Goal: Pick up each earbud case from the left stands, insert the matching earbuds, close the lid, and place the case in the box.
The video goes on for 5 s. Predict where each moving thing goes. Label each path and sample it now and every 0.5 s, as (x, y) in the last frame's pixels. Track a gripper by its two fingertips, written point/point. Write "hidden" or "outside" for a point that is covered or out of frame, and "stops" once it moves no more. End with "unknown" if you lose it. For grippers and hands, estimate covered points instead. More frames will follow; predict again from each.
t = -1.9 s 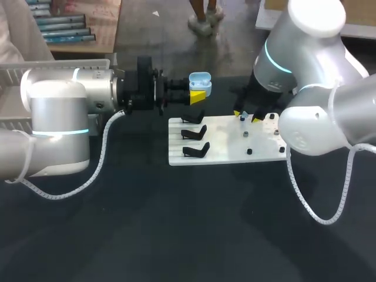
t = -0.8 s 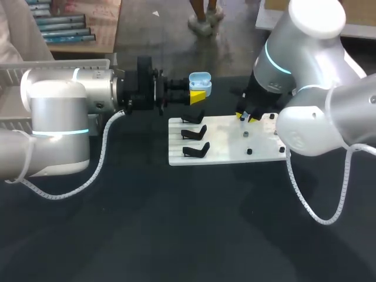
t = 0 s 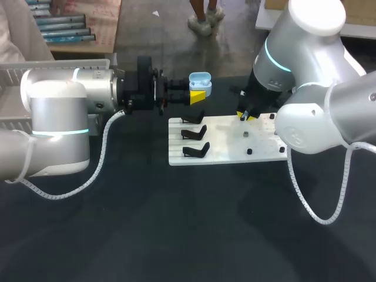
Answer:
light blue earbud: (245, 115) (246, 110) (247, 110) (229, 96) (212, 82) (205, 80) (198, 79) (196, 78) (196, 78) (197, 78) (198, 80)
robot's right gripper: (242, 117)/(248, 119) (243, 112)/(248, 114) (243, 113)/(249, 114) (229, 105)/(236, 104) (209, 84)/(215, 82) (196, 79)/(202, 77) stops

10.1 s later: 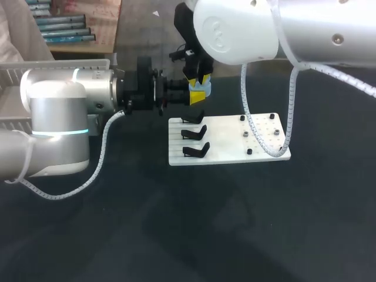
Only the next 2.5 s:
robot's right gripper: (194, 84)/(200, 82) (193, 85)/(200, 82) (190, 85)/(202, 81) (189, 65)/(202, 62) (200, 70)/(212, 68) (198, 76)/(210, 75)

